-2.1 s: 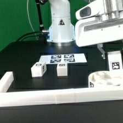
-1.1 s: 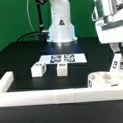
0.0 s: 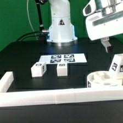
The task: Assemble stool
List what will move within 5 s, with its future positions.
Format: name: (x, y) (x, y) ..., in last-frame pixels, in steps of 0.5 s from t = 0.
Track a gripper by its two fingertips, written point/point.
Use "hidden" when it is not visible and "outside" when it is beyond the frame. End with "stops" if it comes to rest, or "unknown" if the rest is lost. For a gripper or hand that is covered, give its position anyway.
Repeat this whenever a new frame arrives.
gripper: (113, 52)/outside (110, 52)/outside (111, 53)/outside (118, 51)/outside (121, 53)/outside outside/(121, 50) outside/(116, 54) outside/(114, 59) (122, 62)/(116, 60) (122, 62)/(119, 60) (120, 61)/outside

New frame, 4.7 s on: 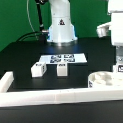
white stool leg with tags: (120, 67) (119, 68) (119, 68) (118, 68) (117, 68) (115, 68) (115, 68) stops
gripper: (121, 62)/(121, 60) (119, 61)/outside (116, 61)/outside (114, 62)/outside (113, 62)/outside (114, 61)/(122, 61) (117, 61)/(122, 62) (115, 52)/outside (113, 51)/outside (106, 49)/outside (105, 50)/outside

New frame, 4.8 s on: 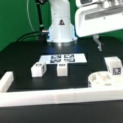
white stool leg with tags: (114, 69) (114, 69) (114, 69) (114, 69) (114, 69) (114, 69) (114, 69) (114, 69) (116, 69) (117, 70) (118, 70)
gripper: (105, 50)/outside (109, 52)/outside (113, 54)/outside (116, 59)/(118, 55) (117, 61)/(115, 56) (118, 65)/(113, 59) (116, 65)/(114, 62) (115, 65)/(115, 62) (113, 64)/(121, 62) (113, 65)/outside (113, 64)/outside

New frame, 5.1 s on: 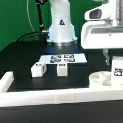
round white stool seat: (107, 81) (107, 81) (107, 81) (105, 79) (104, 80) (104, 80) stops
gripper: (113, 64)/outside (115, 64)/outside (118, 63)/outside outside outside outside (120, 49)/outside (117, 50)/outside (97, 38)/(113, 35) (88, 42)/(107, 40) (76, 40)/(97, 38)

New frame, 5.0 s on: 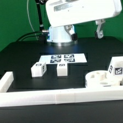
gripper: (76, 40)/(97, 38) (68, 45)/(91, 43) (63, 48)/(87, 46) (44, 57)/(66, 54) (44, 59)/(66, 57) (51, 66)/(71, 63) (55, 66)/(74, 65) (52, 68)/(71, 67) (50, 72)/(69, 72) (51, 70)/(69, 69) (53, 71)/(69, 70)

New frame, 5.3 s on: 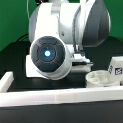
white stool leg with tags: (61, 68) (62, 66) (61, 64) (60, 63) (59, 62) (61, 59) (66, 56) (78, 54) (87, 51) (91, 53) (97, 56)
gripper: (55, 71)/(66, 70) (57, 70)/(66, 69) (59, 64)/(69, 63) (56, 62)/(66, 61) (54, 61)/(64, 60) (56, 50)/(68, 49) (63, 53)/(74, 52) (78, 51)/(90, 50) (82, 45)/(94, 44) (81, 50)/(94, 49) (88, 50)/(101, 49)

